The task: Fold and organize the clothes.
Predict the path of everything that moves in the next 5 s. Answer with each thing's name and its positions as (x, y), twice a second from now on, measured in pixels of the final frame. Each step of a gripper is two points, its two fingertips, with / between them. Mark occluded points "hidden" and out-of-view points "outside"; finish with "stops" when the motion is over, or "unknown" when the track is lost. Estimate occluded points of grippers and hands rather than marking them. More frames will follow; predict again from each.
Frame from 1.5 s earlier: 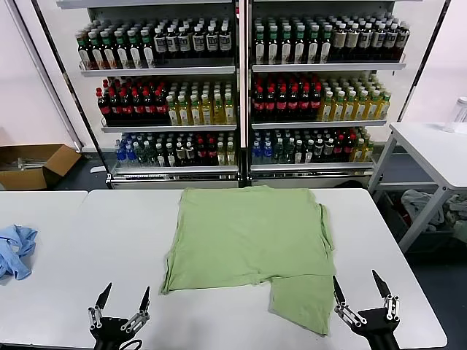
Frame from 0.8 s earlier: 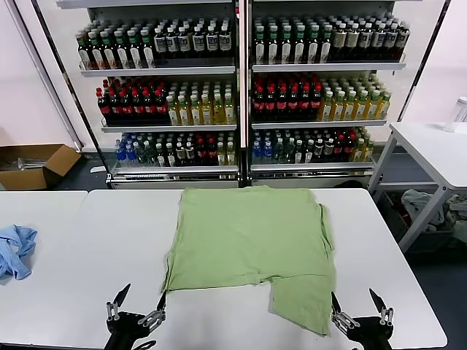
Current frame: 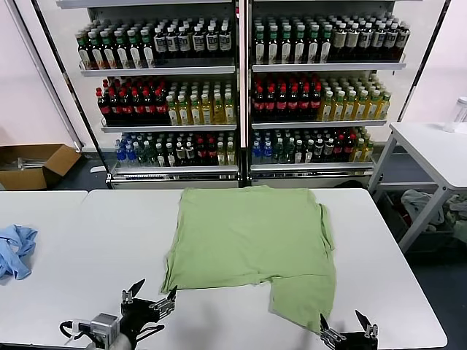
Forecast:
green shirt: (255, 246) (255, 246) (255, 246) (255, 244) (254, 241) (254, 238) (252, 229) (252, 219) (250, 216) stops
robot's left gripper: (146, 280)/(177, 285) (154, 281)/(183, 285) (159, 280)/(183, 282) (170, 282)/(177, 283) (171, 278)/(173, 279) (170, 265)/(172, 265) (177, 240)/(179, 241) (184, 215)/(185, 215) (178, 208)/(179, 208) (171, 210)/(180, 211) (160, 212)/(184, 216)
robot's right gripper: (352, 314)/(318, 317) (342, 312)/(309, 315) (335, 313)/(305, 316) (320, 318)/(309, 319) (321, 302)/(319, 302) (329, 272)/(327, 272) (329, 237)/(327, 238) (320, 217)/(318, 218) (311, 205)/(309, 206) (313, 213)/(301, 216) (326, 218)/(300, 225)

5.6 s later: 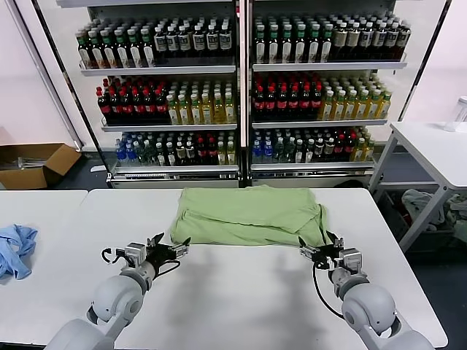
green shirt: (250, 216) (250, 216) (250, 216) (250, 216) (250, 217) (249, 222) (250, 239) (252, 255) (248, 268) (242, 277) (235, 287)
robot's left gripper: (165, 233)/(191, 237) (167, 235)/(192, 238) (164, 232)/(187, 234) (172, 235)/(182, 235) (177, 236)/(179, 236) (174, 240)/(176, 240) (171, 253)/(173, 254) (166, 279)/(168, 280) (152, 313)/(154, 313) (134, 322)/(136, 323) (126, 321)/(132, 322)
robot's right gripper: (328, 237)/(301, 242) (330, 240)/(306, 242) (326, 243)/(306, 244) (318, 245)/(313, 245) (318, 246)/(317, 246) (320, 250)/(318, 251) (323, 268)/(321, 269) (326, 302)/(324, 302) (329, 321)/(326, 322) (328, 332)/(326, 333) (333, 334)/(325, 337)

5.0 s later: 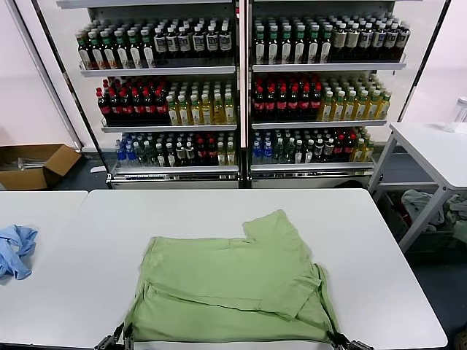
robot's left gripper: (126, 321)/(132, 322) (116, 302)/(147, 304) (134, 252)/(169, 256) (146, 229)/(176, 235) (146, 231)/(173, 236) (146, 237)/(171, 241) (143, 237)/(167, 240) (147, 239)/(163, 241) (156, 241)/(158, 242) (159, 233)/(161, 233) (158, 230)/(160, 230)
robot's right gripper: (333, 334)/(325, 337) (344, 310)/(315, 318) (334, 251)/(305, 260) (304, 210)/(280, 215) (287, 204)/(265, 210) (287, 208)/(266, 215) (288, 215)/(267, 221) (283, 221)/(270, 225) (276, 225)/(275, 225) (279, 223)/(277, 223) (288, 216)/(287, 216)

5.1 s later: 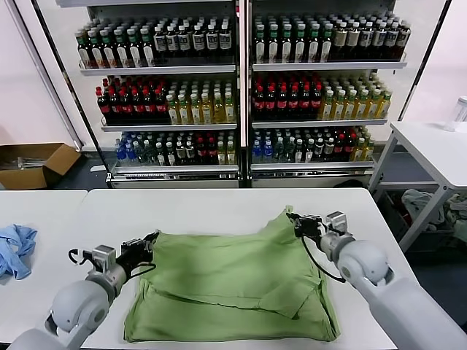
green shirt: (235, 286) (234, 293) (232, 301) (232, 306) stops
robot's left gripper: (158, 232)/(160, 233) (156, 251)/(157, 251) (139, 259)/(140, 259) (134, 278)/(136, 279) (132, 291)/(134, 291) (123, 281)/(138, 284) (118, 270)/(153, 276) (127, 288)/(161, 290) (123, 295)/(156, 292) (122, 302)/(153, 296) (135, 305)/(150, 302)
robot's right gripper: (291, 218)/(289, 218) (297, 246)/(295, 247) (300, 272)/(298, 273) (308, 286)/(306, 287) (312, 298)/(310, 299) (335, 289)/(315, 294) (376, 258)/(341, 261) (391, 244)/(356, 246) (400, 241)/(365, 242) (401, 238)/(365, 240) (398, 235)/(362, 237)

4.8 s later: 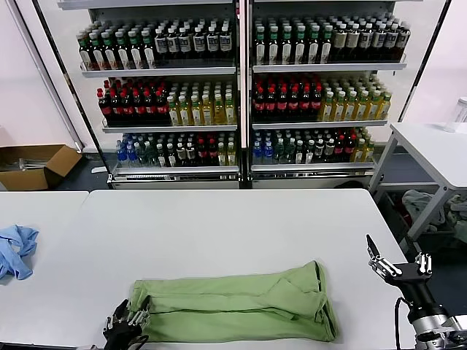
green shirt: (233, 307) (233, 307) (218, 298) (146, 280) (152, 279) (168, 281) (174, 282) (179, 284) stops
robot's left gripper: (129, 304)/(152, 300) (142, 303)/(147, 303) (128, 270)/(130, 270) (59, 236)/(62, 235) (102, 232)/(104, 232) (169, 243)/(171, 244) (207, 256)/(209, 257) (214, 264)/(231, 273) (170, 244)/(200, 256) (120, 254)/(149, 256) (117, 265)/(145, 265)
robot's right gripper: (400, 236)/(365, 238) (396, 233)/(361, 235) (392, 231)/(357, 233) (389, 229)/(354, 231) (388, 231)/(353, 233) (385, 231)/(350, 233) stops

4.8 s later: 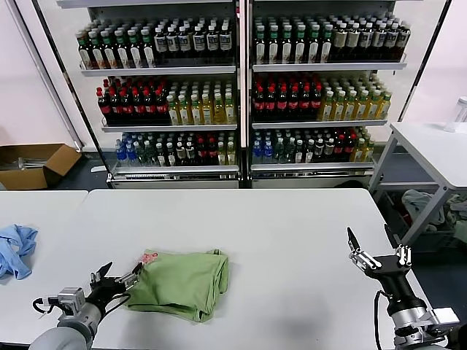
green shirt: (179, 284) (179, 284) (179, 284) (179, 284) (174, 283) (127, 257) (82, 225) (121, 244) (152, 259) stops
robot's left gripper: (114, 262)/(143, 262) (124, 269)/(151, 268) (127, 273)/(153, 270) (138, 275)/(152, 274) (138, 268)/(140, 268) (90, 233)/(93, 233) (76, 200)/(79, 201) (164, 252)/(166, 253) (191, 236)/(207, 244) (178, 207)/(209, 221) (155, 194)/(191, 206)
robot's right gripper: (382, 228)/(347, 231) (382, 229)/(347, 232) (382, 230)/(347, 233) (382, 230)/(347, 232) (381, 228)/(346, 231) (378, 224)/(343, 227) (378, 222)/(343, 225) (373, 220)/(338, 224) (367, 219)/(333, 223) (319, 226)/(290, 229) (233, 249)/(207, 256)

